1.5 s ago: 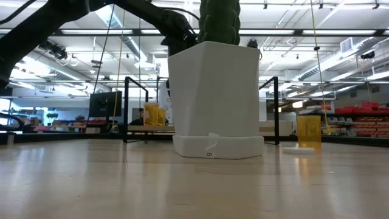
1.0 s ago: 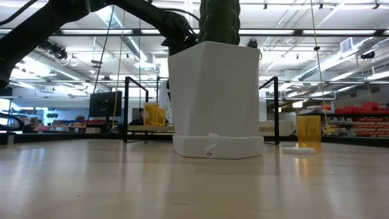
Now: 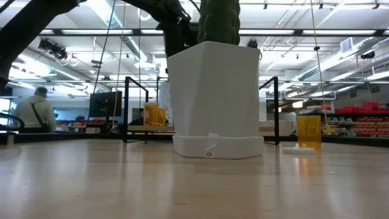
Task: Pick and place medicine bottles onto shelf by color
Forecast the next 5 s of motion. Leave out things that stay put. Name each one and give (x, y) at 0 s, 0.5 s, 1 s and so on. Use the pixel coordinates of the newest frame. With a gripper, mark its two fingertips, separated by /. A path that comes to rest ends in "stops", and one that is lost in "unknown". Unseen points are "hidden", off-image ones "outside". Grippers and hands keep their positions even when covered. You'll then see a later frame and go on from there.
robot's left gripper: (180, 99)/(182, 99) (205, 85)/(209, 83) (211, 84)/(213, 82) (218, 73)/(218, 73) (216, 89)/(216, 89) (221, 98)/(221, 98) (221, 106)/(221, 106) (220, 107)/(220, 107) (217, 107)/(217, 107) (210, 99)/(210, 99) (189, 105)/(189, 105)
robot's right gripper: outside outside outside outside (369, 38)/outside (363, 45)/outside (349, 49)/outside (349, 49)/outside (349, 48)/outside stops

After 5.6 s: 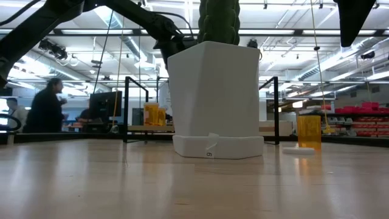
robot's left gripper: (187, 104)/(187, 104) (187, 100)/(187, 100) (182, 102)/(182, 102) (183, 104)/(183, 104) (180, 110)/(180, 110) (183, 110)/(183, 110) (185, 101)/(185, 101) (195, 66)/(195, 66) (179, 40)/(179, 40) (152, 10)/(152, 10) outside
robot's right gripper: (346, 48)/outside (346, 48)/outside (345, 48)/outside (343, 48)/outside (344, 47)/outside (344, 47)/outside (344, 47)/outside (348, 48)/outside (365, 48)/outside (354, 50)/(375, 64) (341, 44)/(344, 62)

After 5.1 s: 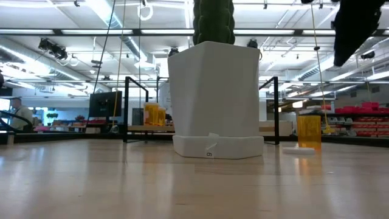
amber pill bottle: (309, 133) (309, 133) (309, 133) (309, 133) (309, 133) (308, 132) (308, 132) (305, 135) (304, 137) stops
white bottle cap: (298, 150) (298, 150) (298, 150) (298, 150) (298, 150) (298, 150) (298, 150) (298, 150) (299, 150) (302, 151) (326, 151)
robot's right gripper: (338, 53)/(337, 66) (336, 107)/(328, 104) (345, 84)/(318, 85) (345, 85)/(302, 80) (328, 112)/(293, 111) (327, 133)/(294, 129) (310, 146)/(284, 140) (312, 151)/(290, 148) (309, 150)/(289, 148) (312, 150)/(296, 148) (313, 147)/(303, 147)

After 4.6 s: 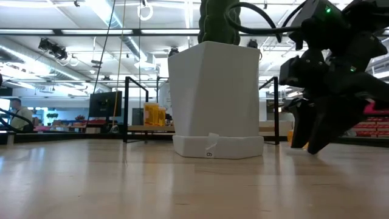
amber pill bottle: (302, 137) (302, 137) (303, 137) (306, 137) (309, 137) (308, 137) (306, 137) (304, 137) (302, 137) (299, 134) (298, 130)
white bottle cap: (303, 151) (332, 151) (356, 152) stops
robot's right gripper: (310, 150)/(296, 148) (319, 146)/(309, 146) (357, 140)/(348, 142) (337, 103)/(343, 111) (322, 107)/(336, 111) (315, 120)/(337, 121) (300, 120)/(320, 129) (301, 122)/(319, 134) (294, 124)/(309, 138) (292, 118)/(299, 125) (297, 123)/(298, 124)

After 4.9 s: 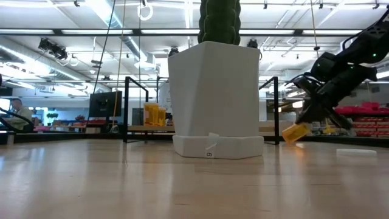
amber pill bottle: (296, 132) (307, 121) (318, 109) (322, 115) (322, 132) (311, 132) stops
robot's right gripper: (298, 124)/(298, 125) (304, 109)/(305, 109) (315, 95)/(315, 95) (324, 99)/(324, 99) (323, 122)/(323, 122) (310, 122)/(310, 122) (309, 124)/(310, 124) (300, 109)/(305, 111) (327, 76)/(334, 82) (358, 88)/(355, 92) (371, 132)/(367, 131)

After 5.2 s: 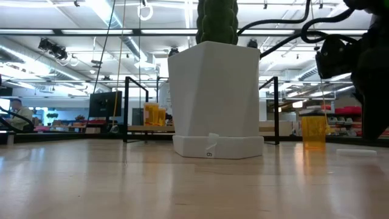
white bottle cap: (356, 152) (356, 152) (356, 152) (346, 154) (335, 157) (328, 160) stops
robot's right gripper: (368, 138)/(367, 137) (350, 140)/(352, 139) (350, 151)/(354, 150) (350, 151)/(353, 150) (334, 124)/(337, 124) (340, 88)/(338, 94) outside/(388, 67) (372, 58)/(324, 70) (344, 148)/(305, 140) (340, 166)/(310, 157) (345, 169)/(317, 161)

